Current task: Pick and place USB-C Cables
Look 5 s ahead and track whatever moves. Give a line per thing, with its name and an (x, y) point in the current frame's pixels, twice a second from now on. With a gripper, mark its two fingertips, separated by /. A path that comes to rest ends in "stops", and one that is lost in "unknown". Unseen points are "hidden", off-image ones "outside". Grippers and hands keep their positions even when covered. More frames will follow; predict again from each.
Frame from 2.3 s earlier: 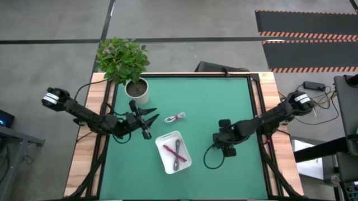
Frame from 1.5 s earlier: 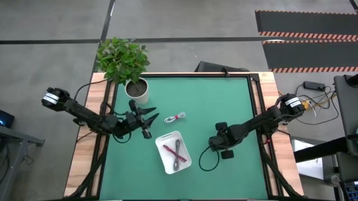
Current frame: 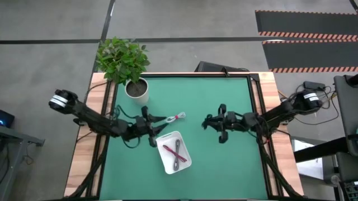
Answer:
black coiled cable: (206, 122) (200, 125) (194, 129) (190, 130) (188, 129) (188, 132) hidden hidden hidden hidden hidden
robot's left gripper: (167, 118)/(169, 123) (187, 128)/(188, 133) (188, 121)/(192, 130) (190, 123)/(193, 132) (191, 128)/(192, 130) (187, 133)/(187, 134) (168, 142)/(168, 143) (171, 152)/(171, 154) (169, 143)/(168, 144) (175, 145)/(174, 146) (176, 147)/(175, 147)
robot's right gripper: (205, 121)/(205, 120) (197, 126)/(197, 125) (195, 128)/(195, 127) (188, 126)/(188, 125) (187, 127)/(187, 123) (199, 125)/(198, 116) (207, 118)/(207, 111) (208, 111)/(210, 104) (208, 112)/(210, 105) stops

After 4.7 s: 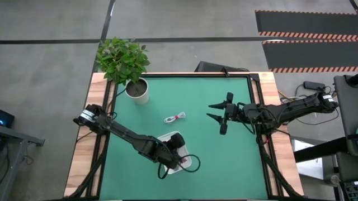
robot's left gripper: (175, 145)/(174, 146) (176, 146)/(174, 147) (175, 146)/(174, 147) (175, 146)/(174, 147) (176, 146)/(174, 147) (178, 143)/(174, 145) (181, 142)/(177, 144) (184, 135)/(180, 138) (188, 130)/(185, 134) (182, 118)/(183, 123) (169, 114)/(171, 119)
robot's right gripper: (207, 113)/(209, 106) (207, 113)/(209, 107) (207, 113)/(209, 107) (207, 113)/(209, 107) (207, 114)/(209, 108) (207, 115)/(209, 108) (208, 116)/(209, 110) (208, 117)/(209, 110) (208, 117)/(209, 110) (208, 121)/(208, 115) (203, 123)/(204, 117)

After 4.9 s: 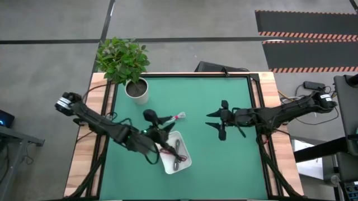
white cable with red tie: (175, 117) (175, 117) (175, 117) (175, 117) (175, 117) (175, 117) (175, 118) (175, 117) (178, 114) (183, 115) (189, 124)
robot's left gripper: (172, 117)/(174, 122) (155, 104)/(159, 109) (150, 101)/(153, 106) (150, 102)/(154, 107) (150, 101)/(154, 106) (150, 101)/(154, 107) (150, 101)/(154, 106) (150, 101)/(154, 107) (150, 102)/(154, 107) (152, 104)/(155, 109) (157, 112)/(160, 118)
robot's right gripper: (205, 123)/(206, 116) (192, 120)/(192, 113) (183, 117)/(183, 111) (179, 117)/(178, 112) (177, 119)/(176, 112) (178, 120)/(177, 113) (177, 119)/(176, 113) (177, 120)/(176, 115) (180, 113)/(180, 113) (185, 115)/(185, 115) (189, 124)/(189, 124)

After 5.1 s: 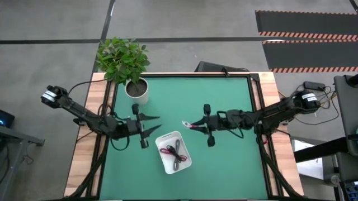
white cable with red tie: (190, 126) (200, 136) (202, 138) (202, 139) (196, 143) (188, 147) (180, 152) (178, 156) (174, 159) (171, 154) (172, 151)
robot's left gripper: (160, 117)/(161, 124) (175, 131)/(177, 137) (186, 136)/(188, 143) (197, 136)/(199, 142) (204, 139)/(205, 143) (200, 138)/(201, 141) (185, 145)/(184, 147) (180, 147)/(179, 149) (176, 154)/(175, 155) stops
robot's right gripper: (190, 127)/(190, 126) (201, 139)/(201, 138) (201, 139)/(201, 138) (201, 140)/(201, 139) (201, 141)/(201, 140) (201, 136)/(201, 128) (212, 112)/(214, 104) (210, 123)/(211, 116) (206, 126)/(206, 121) stops

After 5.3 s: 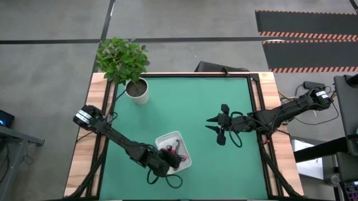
white cable with red tie: (173, 150) (174, 152) (175, 151) (175, 149) (176, 146) (175, 148) (174, 149) (171, 149) (168, 149) stops
robot's left gripper: (175, 156)/(174, 155) (176, 156)/(173, 155) (179, 151)/(175, 150) (177, 133)/(176, 135) (179, 147)/(180, 152) (180, 146)/(181, 151) (178, 146)/(178, 149) (175, 146)/(175, 146) (167, 143)/(168, 144) (163, 141)/(164, 145) (164, 128)/(164, 128)
robot's right gripper: (205, 126)/(206, 122) (205, 126)/(206, 122) (205, 127)/(206, 122) (205, 126)/(206, 122) (205, 126)/(206, 122) (205, 126)/(206, 122) (205, 127)/(206, 122) (205, 127)/(206, 122) (205, 127)/(206, 122) (205, 126)/(205, 122) (200, 116)/(200, 114)

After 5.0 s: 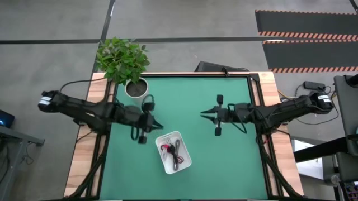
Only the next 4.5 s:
robot's left gripper: (163, 127)/(163, 127) (150, 118)/(150, 118) (142, 119)/(142, 119) stops
robot's right gripper: (200, 115)/(200, 113) (202, 106)/(202, 106) (207, 107)/(207, 107) (219, 107)/(219, 107) (232, 105)/(232, 105) (247, 106)/(247, 106) (240, 109)/(240, 109) stops

